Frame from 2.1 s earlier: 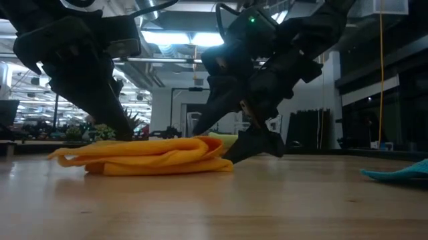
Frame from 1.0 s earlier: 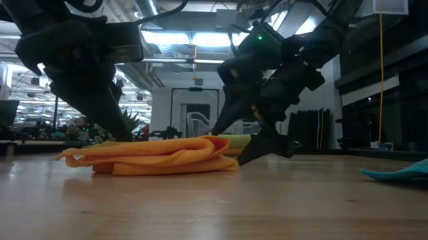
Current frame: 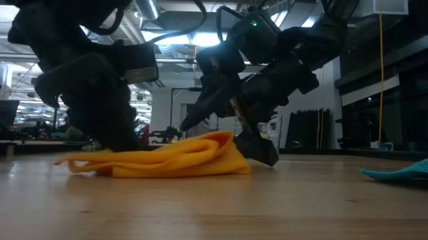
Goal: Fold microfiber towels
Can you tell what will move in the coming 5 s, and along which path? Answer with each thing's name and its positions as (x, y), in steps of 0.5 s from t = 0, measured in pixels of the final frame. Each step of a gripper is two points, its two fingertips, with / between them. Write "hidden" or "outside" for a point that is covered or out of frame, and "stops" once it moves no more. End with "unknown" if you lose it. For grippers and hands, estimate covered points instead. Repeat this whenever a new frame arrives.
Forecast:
orange microfiber towel: (164, 159) (180, 157) (180, 151) (178, 153) (175, 152) (180, 92) (215, 63) (223, 99) (225, 121) (230, 125) (234, 128)
robot's left gripper: (137, 174)/(134, 177) (158, 164)/(158, 166) (153, 169)/(147, 171) (151, 169)/(146, 172) (138, 113)/(130, 110) (131, 44)/(129, 31) (134, 55)/(132, 45) (138, 69)/(138, 63) (143, 74)/(145, 69) stops
robot's right gripper: (186, 138)/(211, 175) (191, 146)/(214, 187) (194, 149)/(214, 185) (201, 160)/(215, 185) (208, 168)/(209, 171) (192, 92)/(192, 94) (218, 51)/(219, 52) (226, 88)/(226, 89) (233, 111)/(233, 112) (242, 127)/(247, 132) (246, 111)/(253, 116)

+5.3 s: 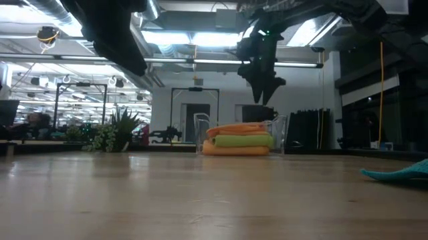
teal microfiber towel: (418, 171) (418, 171) (418, 171) (419, 173) (419, 176) (420, 179) (420, 177) (385, 171) (266, 160) (221, 157) (219, 159)
robot's left gripper: (143, 74)/(145, 69) (143, 74)/(145, 69) (143, 74)/(147, 67) (148, 71)/(153, 64) (149, 70)/(155, 63) (149, 70)/(155, 65) (145, 81)/(151, 76) (146, 80)/(152, 76) (147, 80)/(153, 75) (148, 78)/(154, 72) (149, 77)/(155, 71)
robot's right gripper: (255, 103)/(263, 105) (260, 110)/(267, 112) (276, 50)/(278, 57) (335, 47)/(339, 56) outside outside outside (414, 168)/(406, 183) (243, 148)/(251, 159) (186, 10)/(186, 35) (211, 84)/(210, 104)

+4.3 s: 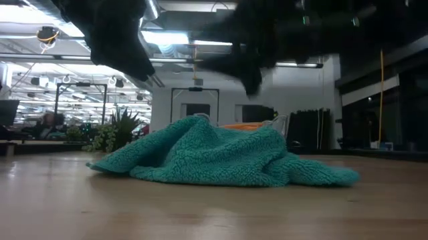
teal microfiber towel: (221, 157) (221, 157) (215, 162) (148, 158) (107, 162) (127, 161) (177, 160) (217, 159) (216, 161) (200, 163) (197, 159)
robot's left gripper: (147, 79)/(153, 73) (149, 77)/(155, 71) (149, 77)/(155, 71) (150, 76)/(156, 69) (149, 76)/(155, 69) (150, 75)/(156, 68) (143, 80)/(149, 70) (121, 97)/(128, 87) (122, 119)/(131, 110) (128, 114)/(135, 104) (132, 109)/(136, 101)
robot's right gripper: (190, 47)/(193, 68) (199, 53)/(197, 75) (226, 156)/(227, 170) (147, 126)/(160, 144) (142, 87)/(152, 106) (110, 129)/(123, 141) (172, 192)/(187, 191) (222, 186)/(234, 179) (221, 188)/(228, 177) (198, 190)/(202, 179) (195, 176)/(204, 167)

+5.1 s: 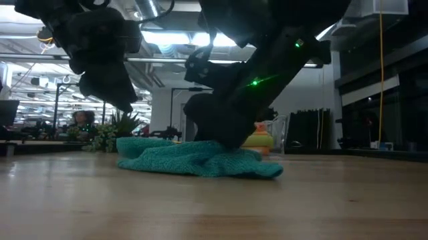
teal microfiber towel: (196, 159) (196, 159) (195, 159) (193, 159) (191, 160) (189, 159) (187, 153) (180, 147) (163, 144) (150, 146) (159, 140)
robot's left gripper: (132, 111)/(136, 102) (124, 149)/(136, 141) (115, 166)/(132, 155) (105, 166)/(123, 152) (108, 166)/(122, 154) (114, 163)/(115, 163) (132, 128)/(132, 128) (137, 68)/(137, 68) (99, 64)/(99, 64) (90, 61)/(90, 61) (97, 64)/(97, 64)
robot's right gripper: (195, 178)/(204, 169) (194, 179)/(202, 171) (194, 182)/(200, 172) (192, 181)/(199, 172) (187, 178)/(194, 170) (186, 177)/(194, 169) (207, 111)/(212, 111) (191, 74)/(183, 84) (161, 82)/(156, 85) (176, 147)/(175, 145) (179, 163)/(178, 161)

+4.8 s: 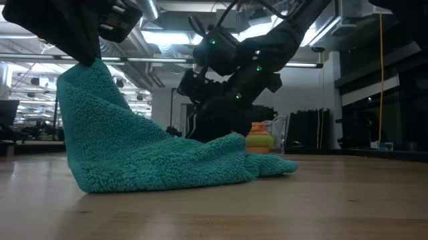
teal microfiber towel: (150, 147) (171, 130) (191, 113) (197, 106) (192, 105) (188, 104) (194, 122) (207, 152) (213, 164) stops
robot's left gripper: (96, 63)/(96, 63) (114, 66)/(114, 66) (125, 57)/(125, 57) (121, 28)/(121, 28) (124, 10)/(124, 10) outside (132, 70)/(132, 70) (141, 98)/(142, 99) (144, 96)/(145, 94) (146, 118)/(146, 113) (130, 162)/(123, 168)
robot's right gripper: (178, 166)/(176, 163) (194, 144)/(194, 144) (214, 61)/(214, 61) (241, 22)/(242, 22) (252, 9)/(252, 9) outside (255, 84)/(256, 85) (257, 112)/(262, 114) (286, 128)/(284, 134) (317, 134)/(306, 138) (330, 152)/(316, 152)

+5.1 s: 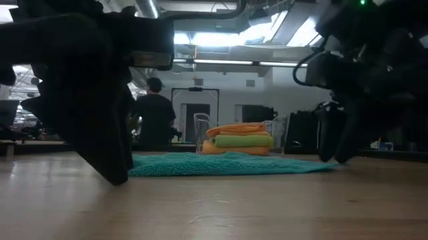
teal microfiber towel: (215, 165) (220, 165) (224, 164) (221, 162) (218, 160) (206, 147) (189, 135) (185, 149) (185, 156) (189, 159) (194, 159)
robot's left gripper: (131, 169)/(126, 178) (137, 169)/(135, 178) (138, 169)/(136, 178) (143, 167)/(143, 170) (142, 162)/(142, 162) (130, 91)/(130, 91) (100, 102)/(100, 102) (107, 116)/(107, 116) (110, 132)/(109, 133) (117, 127)/(114, 133) (119, 128)/(116, 134)
robot's right gripper: (338, 161)/(322, 160) (349, 174)/(330, 171) (354, 174)/(326, 170) (349, 173)/(334, 169) (340, 169)/(340, 169) (343, 116)/(343, 116) (302, 88)/(302, 88) (268, 122)/(268, 122) (260, 135)/(260, 135) (253, 139)/(253, 139) (248, 147)/(250, 145)

